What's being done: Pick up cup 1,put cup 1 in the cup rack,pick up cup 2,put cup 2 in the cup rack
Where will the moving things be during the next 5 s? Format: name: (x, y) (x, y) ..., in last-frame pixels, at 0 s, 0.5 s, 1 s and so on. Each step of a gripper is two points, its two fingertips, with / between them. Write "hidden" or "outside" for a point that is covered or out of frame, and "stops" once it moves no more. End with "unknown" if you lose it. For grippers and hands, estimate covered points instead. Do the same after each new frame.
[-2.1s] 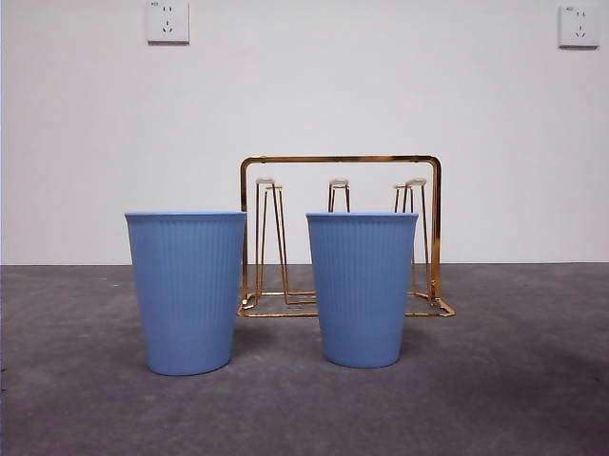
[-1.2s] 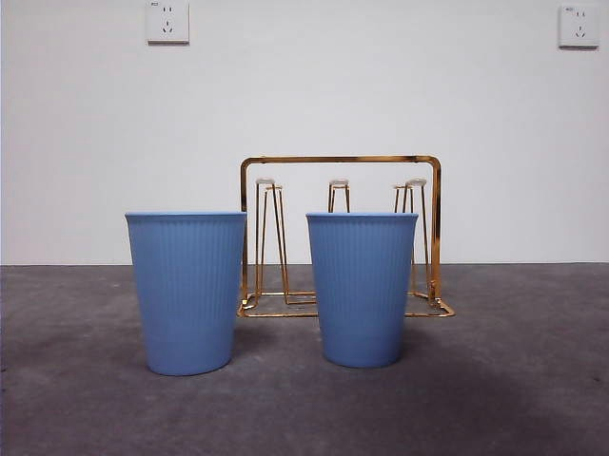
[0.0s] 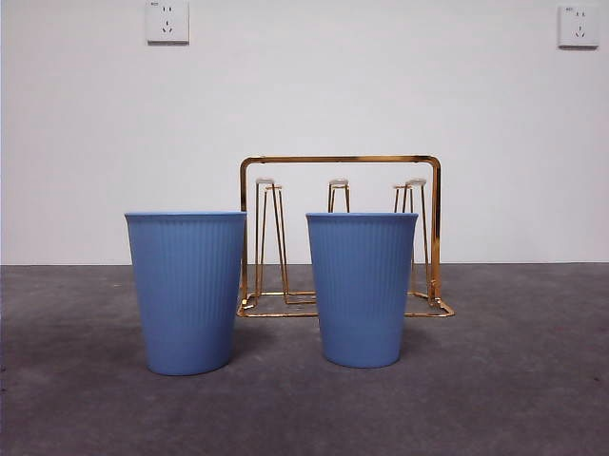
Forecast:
blue ribbed cup: (362, 287) (362, 287) (362, 287) (365, 260) (375, 171) hidden hidden hidden hidden hidden hidden
right gripper: outside (500, 5)/(541, 71) (366, 189)/(429, 211) (396, 234)/(423, 245) (422, 147)/(433, 152) outside outside outside outside outside outside

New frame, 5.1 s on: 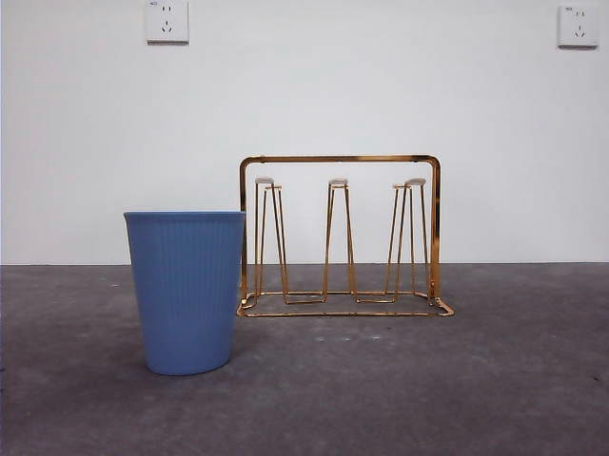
blue ribbed cup: hidden hidden hidden hidden hidden (436, 43) (420, 79) (418, 111) (423, 153) (422, 204) (424, 220)
left gripper: outside outside outside outside outside (402, 40)/(472, 25) (387, 77)/(455, 64) (386, 110)/(451, 100) (391, 151)/(455, 144) (392, 201)/(455, 199) (390, 244)/(466, 245)

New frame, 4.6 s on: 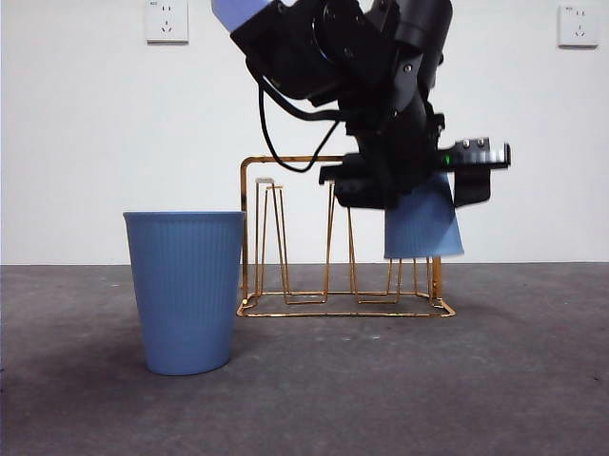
blue ribbed cup: (422, 211) (424, 222) (426, 231) (421, 230) (417, 230) stops
blue ribbed cup: (187, 290) (187, 290) (187, 290) (187, 290) (187, 290) (187, 290) (187, 290) (198, 229) hidden hidden hidden
left gripper: (392, 208)/(455, 207) (390, 250)/(468, 251) (391, 292)/(483, 294) (417, 311)/(530, 311) outside outside outside outside outside outside outside
right gripper: outside outside outside outside outside (274, 0)/(341, 62) (197, 157)/(273, 198) (226, 192)/(261, 207) outside outside outside

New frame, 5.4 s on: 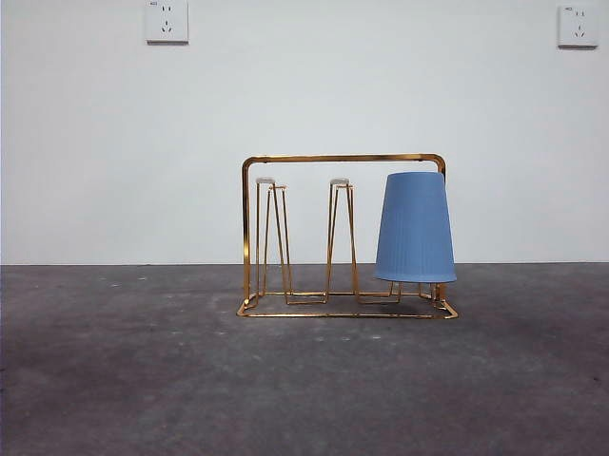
blue ribbed cup: hidden hidden hidden hidden hidden hidden hidden hidden (274, 43) (271, 90) (256, 117)
left gripper: outside outside outside outside outside outside outside outside (242, 18)/(310, 14) (239, 77)/(303, 72) (225, 103)/(288, 99)

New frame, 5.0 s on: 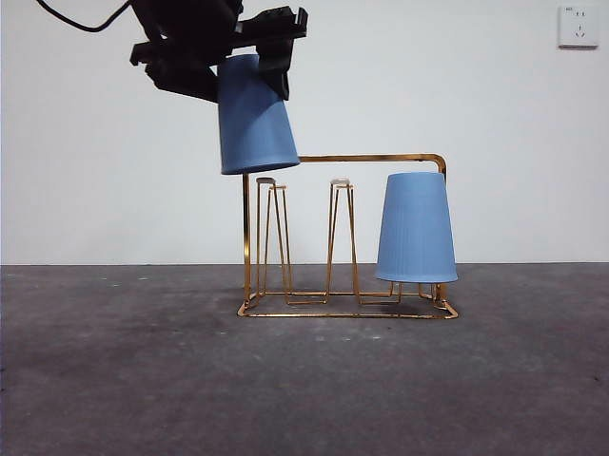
blue ribbed cup: (255, 118) (267, 182) (270, 227) (262, 229) stops
left gripper: (225, 104)/(287, 100) (238, 166)/(300, 166) (241, 212)/(301, 213) (223, 259)/(291, 263) (200, 193)/(279, 174) (182, 95)/(265, 48) outside outside outside outside outside

